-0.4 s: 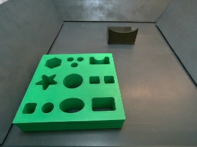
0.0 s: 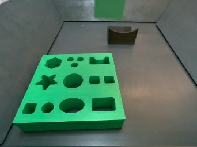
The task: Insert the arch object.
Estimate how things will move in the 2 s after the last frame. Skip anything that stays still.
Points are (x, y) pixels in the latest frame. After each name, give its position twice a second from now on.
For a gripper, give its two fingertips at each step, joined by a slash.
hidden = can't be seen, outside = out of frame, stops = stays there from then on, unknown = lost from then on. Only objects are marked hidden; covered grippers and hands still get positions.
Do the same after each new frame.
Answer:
green arch block: (110, 6) (113, 18) (106, 35) (100, 46) (97, 47)
robot gripper: outside (99, 15)/(127, 17) (93, 33)/(119, 34) (88, 45)/(112, 45) (86, 48)/(109, 47)

